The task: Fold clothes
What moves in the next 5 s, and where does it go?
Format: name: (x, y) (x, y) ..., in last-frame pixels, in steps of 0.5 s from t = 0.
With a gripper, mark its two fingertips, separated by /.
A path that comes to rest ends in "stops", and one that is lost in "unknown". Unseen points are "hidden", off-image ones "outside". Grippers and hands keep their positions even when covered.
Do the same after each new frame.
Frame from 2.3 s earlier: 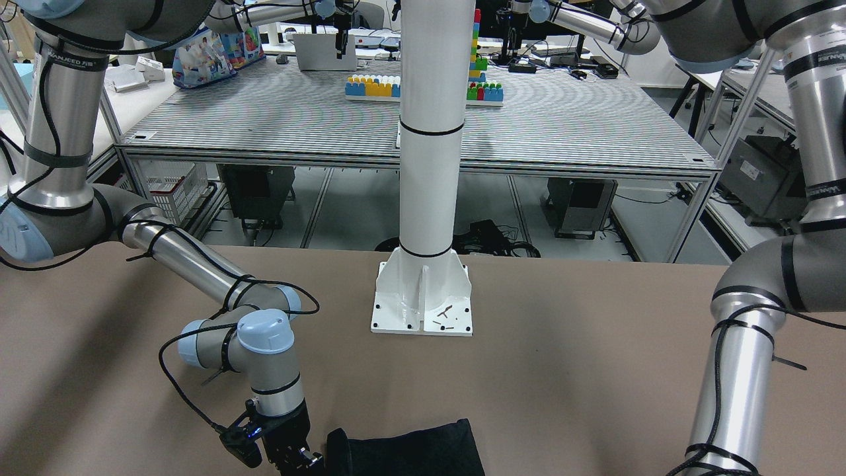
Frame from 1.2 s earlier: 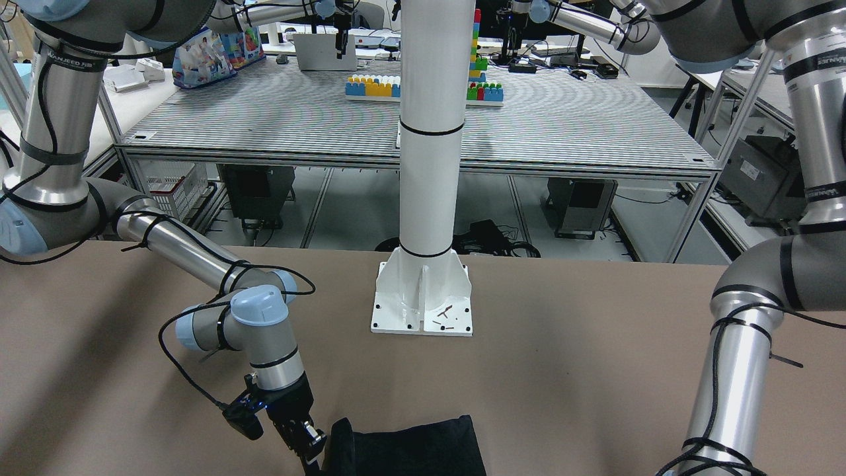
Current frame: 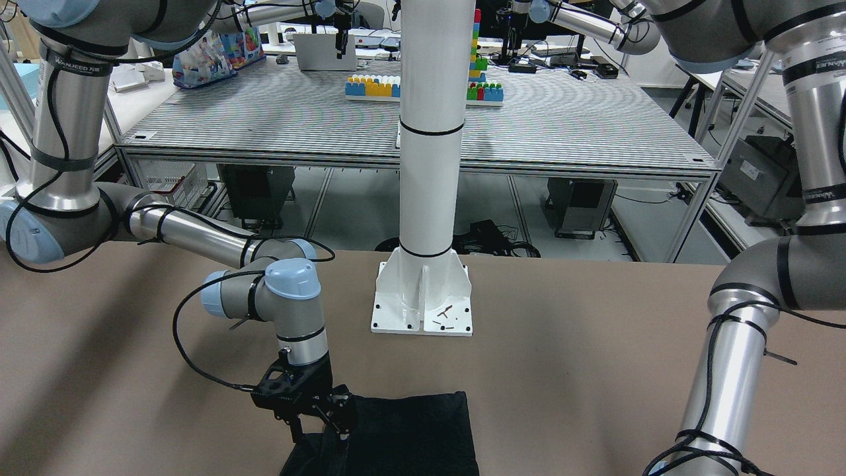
left gripper: (299, 442)/(345, 438) (303, 471)/(352, 472) outside outside outside (321, 431)/(371, 432) (323, 424)/(365, 426) (325, 411)/(354, 413) (327, 403)/(344, 404) (327, 401)/(338, 403) (321, 399)/(327, 400)

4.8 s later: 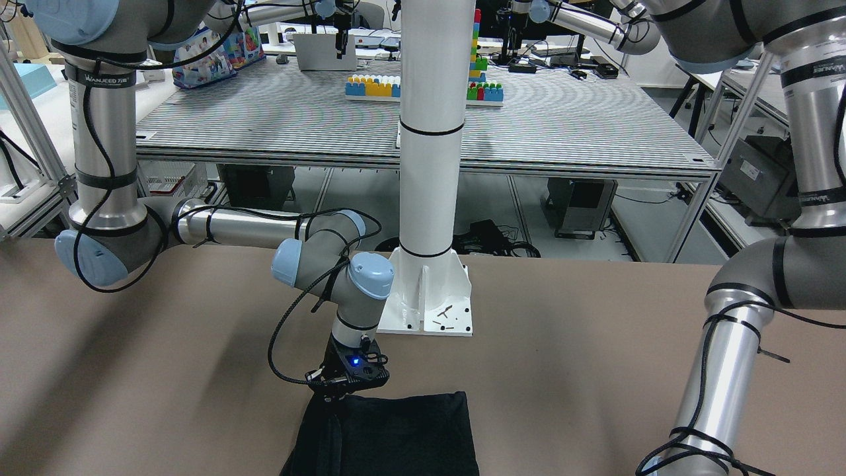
black garment: (386, 438) (379, 435) (373, 432) (373, 432) (373, 432) (373, 432) (373, 432) (370, 432) (364, 431) stops
left gripper: (328, 401)/(334, 402) (313, 396)/(319, 398) (296, 397)/(306, 399) (272, 449)/(314, 450) (266, 463)/(310, 463) (263, 471)/(304, 469) (265, 471)/(294, 469) (266, 471)/(287, 469) outside outside outside

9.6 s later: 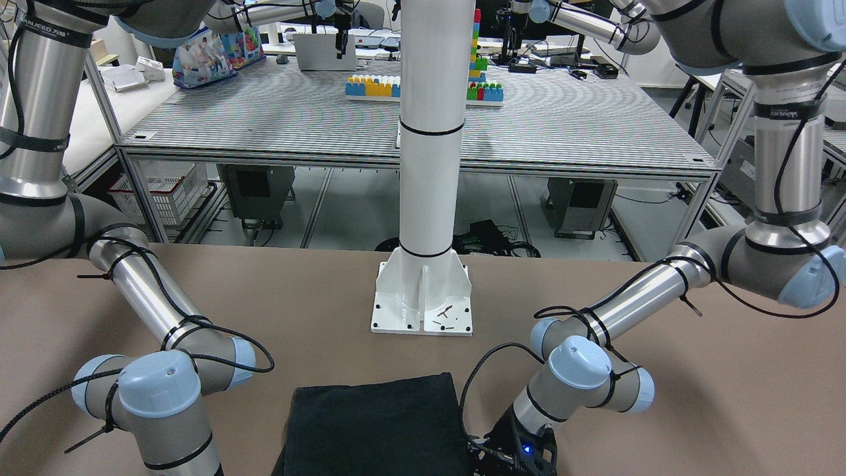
black garment: (377, 428) (410, 429) (426, 430) stops

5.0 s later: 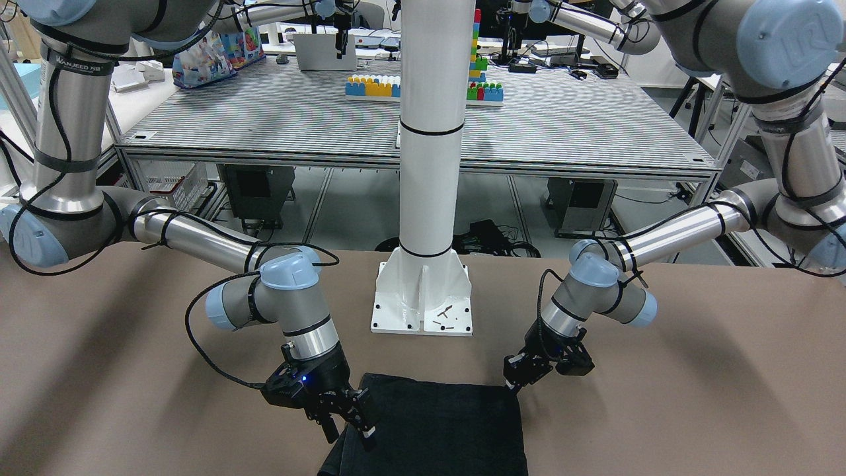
black garment: (428, 430) (428, 430) (428, 430) (428, 430) (428, 430) (428, 430) (420, 428) (405, 423) (391, 417) (380, 427) (372, 444)
left gripper: (332, 440)/(370, 439) (327, 429)/(361, 430) (326, 421)/(356, 424) (336, 421)/(362, 422) (351, 422)/(372, 423) (358, 419)/(365, 420) (348, 406)/(355, 407) (335, 397)/(342, 397) (322, 388)/(329, 387) outside outside
right gripper: (509, 386)/(514, 391) (507, 387)/(513, 392) (507, 388)/(512, 393) (509, 389)/(515, 394) (510, 390)/(516, 395) (509, 389)/(514, 394) (503, 382)/(508, 386) (491, 384)/(497, 389) (480, 386)/(486, 392) outside outside

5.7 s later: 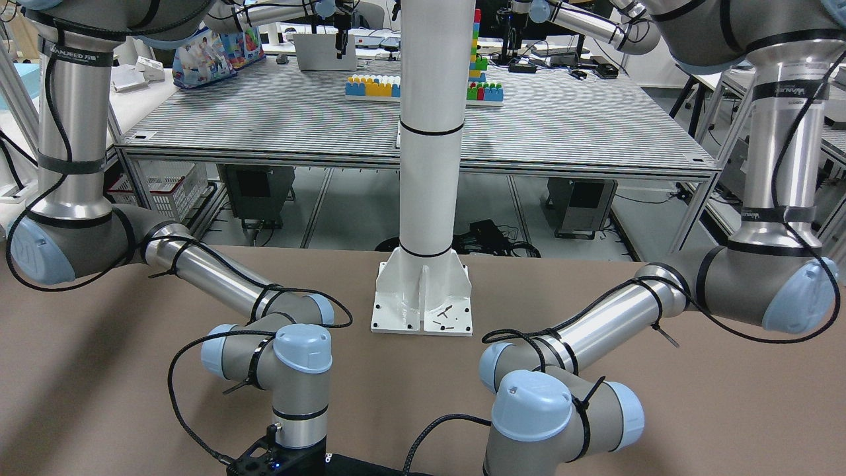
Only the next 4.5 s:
black garment: (360, 468) (362, 470) (361, 470) (354, 468) (347, 466) (342, 465) stops

